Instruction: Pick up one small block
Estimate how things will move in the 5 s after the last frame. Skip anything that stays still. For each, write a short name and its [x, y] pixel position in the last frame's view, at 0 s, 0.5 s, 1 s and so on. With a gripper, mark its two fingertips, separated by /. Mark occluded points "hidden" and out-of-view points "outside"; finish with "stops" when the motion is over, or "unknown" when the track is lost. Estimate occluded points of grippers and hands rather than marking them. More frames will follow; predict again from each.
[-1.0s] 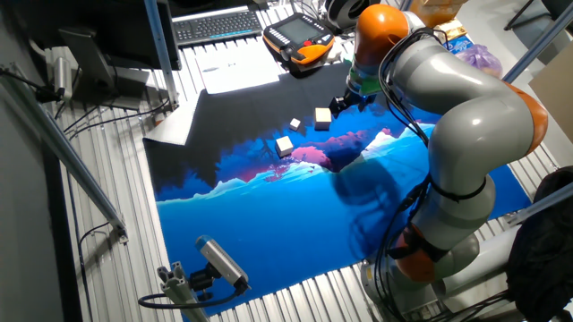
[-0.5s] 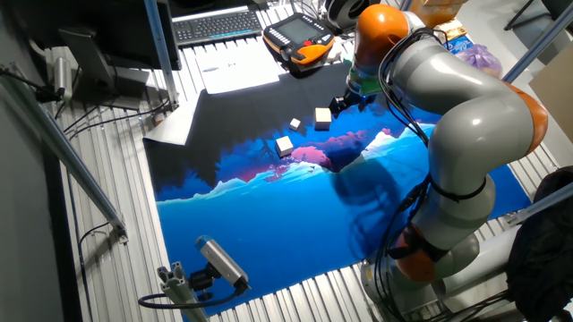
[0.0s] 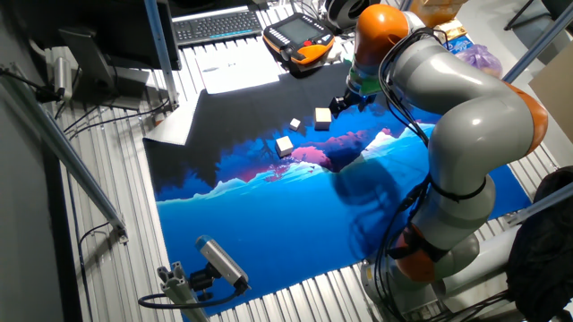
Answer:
gripper: [336, 115]/[358, 109] [338, 116]/[355, 111] [343, 116]/[350, 114] [347, 114]/[347, 114] [347, 114]/[347, 114] [347, 114]/[347, 114] [347, 114]/[347, 114] [347, 114]/[348, 114] [333, 112]/[343, 111] [321, 110]/[338, 108] [318, 111]/[335, 108]

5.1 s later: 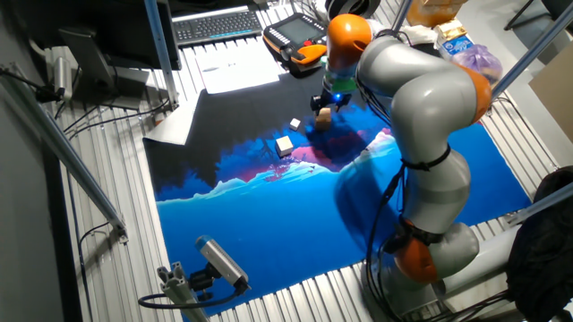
large wooden block: [322, 119] [322, 119] [322, 119] [322, 119] [322, 119] [322, 119] [323, 118] [331, 119] [341, 121] [348, 121] [348, 121]
gripper: [318, 112]/[335, 109] [317, 114]/[333, 112] [316, 116]/[332, 113] [316, 115]/[333, 113] [314, 115]/[331, 114] [314, 116]/[331, 114] [316, 117]/[329, 114] [323, 118]/[336, 115] [337, 121]/[351, 118] [341, 119]/[355, 116] [342, 121]/[356, 117]

